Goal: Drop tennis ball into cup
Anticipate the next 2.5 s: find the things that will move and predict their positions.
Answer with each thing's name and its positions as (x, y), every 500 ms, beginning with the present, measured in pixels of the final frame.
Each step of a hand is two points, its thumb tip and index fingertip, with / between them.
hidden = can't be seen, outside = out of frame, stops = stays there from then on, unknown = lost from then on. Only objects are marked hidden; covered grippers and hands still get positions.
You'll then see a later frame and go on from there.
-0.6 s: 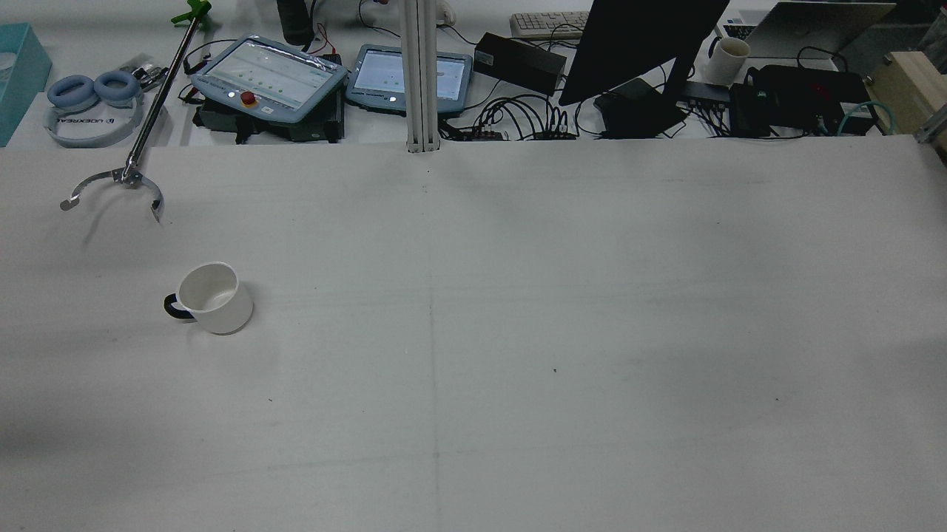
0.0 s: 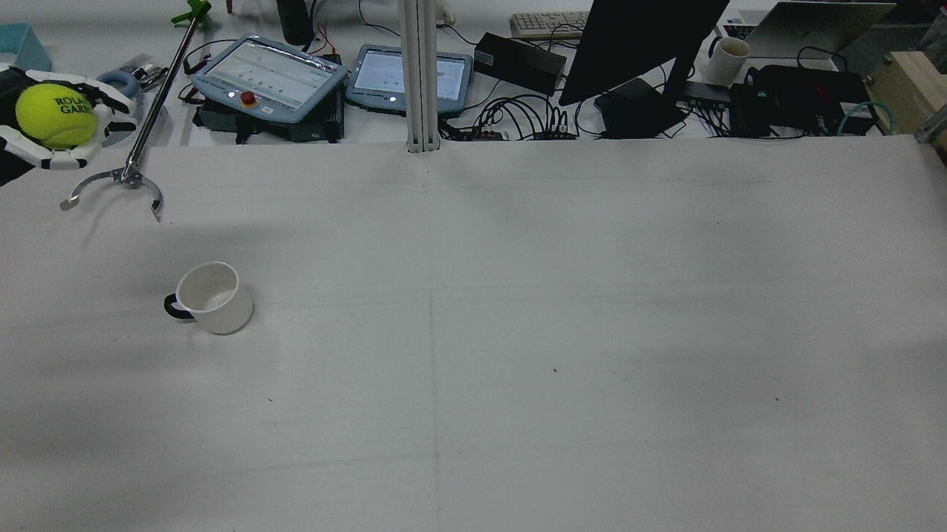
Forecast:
yellow tennis ball: (56, 115) (129, 170) (144, 179) (152, 185) (196, 268) (213, 295)
robot hand: (104, 111)/(136, 106) (169, 163)/(199, 161) (177, 169)/(214, 160) (193, 219)/(200, 123) (195, 210)/(200, 122) (154, 148)/(143, 47)

